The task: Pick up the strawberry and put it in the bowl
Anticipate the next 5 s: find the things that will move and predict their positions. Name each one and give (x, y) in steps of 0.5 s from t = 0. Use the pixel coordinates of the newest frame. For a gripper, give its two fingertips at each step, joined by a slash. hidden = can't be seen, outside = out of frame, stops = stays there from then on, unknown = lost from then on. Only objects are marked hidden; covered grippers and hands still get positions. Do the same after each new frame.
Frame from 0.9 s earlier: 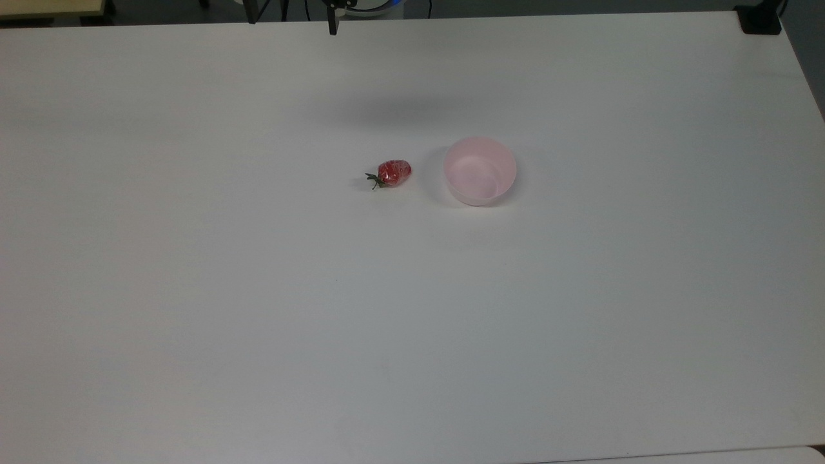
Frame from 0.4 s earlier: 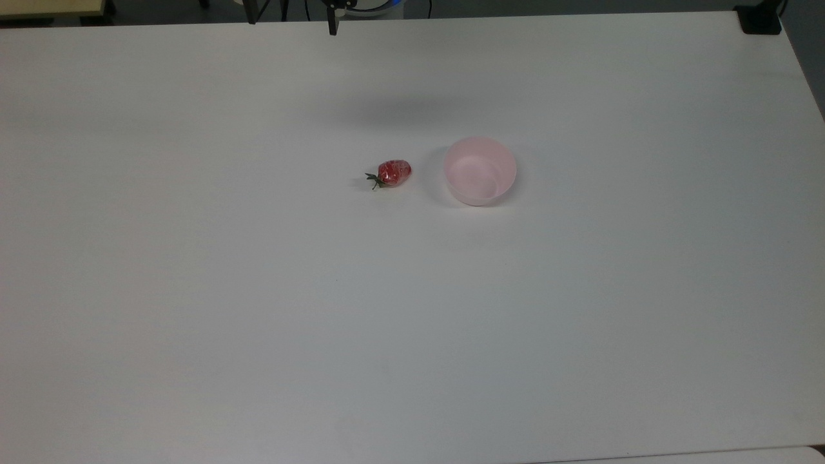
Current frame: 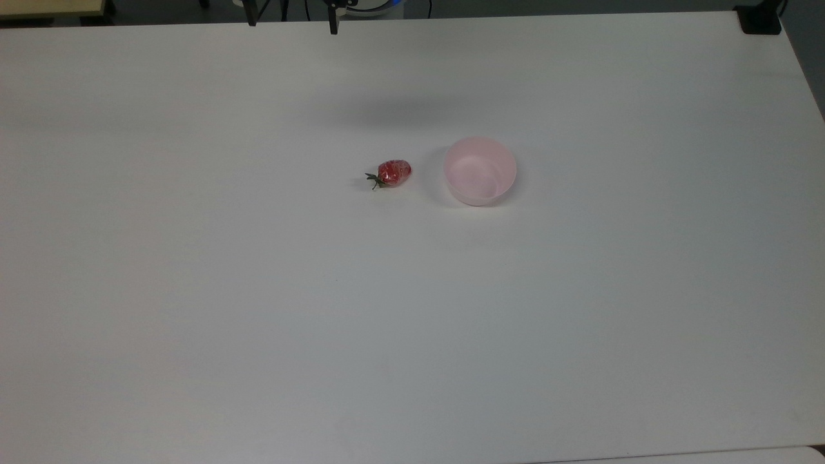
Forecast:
red strawberry: (391, 174) (391, 174) (391, 174) (391, 174) (391, 174) (393, 176) (405, 174) (448, 171) (480, 166) (487, 167) (473, 179)
black robot gripper: (253, 26)/(334, 35) (265, 39)/(337, 54) (293, 92)/(356, 112) (322, 142)/(375, 169) (365, 158)/(411, 188) (383, 167)/(407, 184) (398, 165)/(420, 183) (435, 149)/(469, 164) (444, 140)/(494, 159) (405, 103)/(467, 127) (322, 34)/(385, 68)

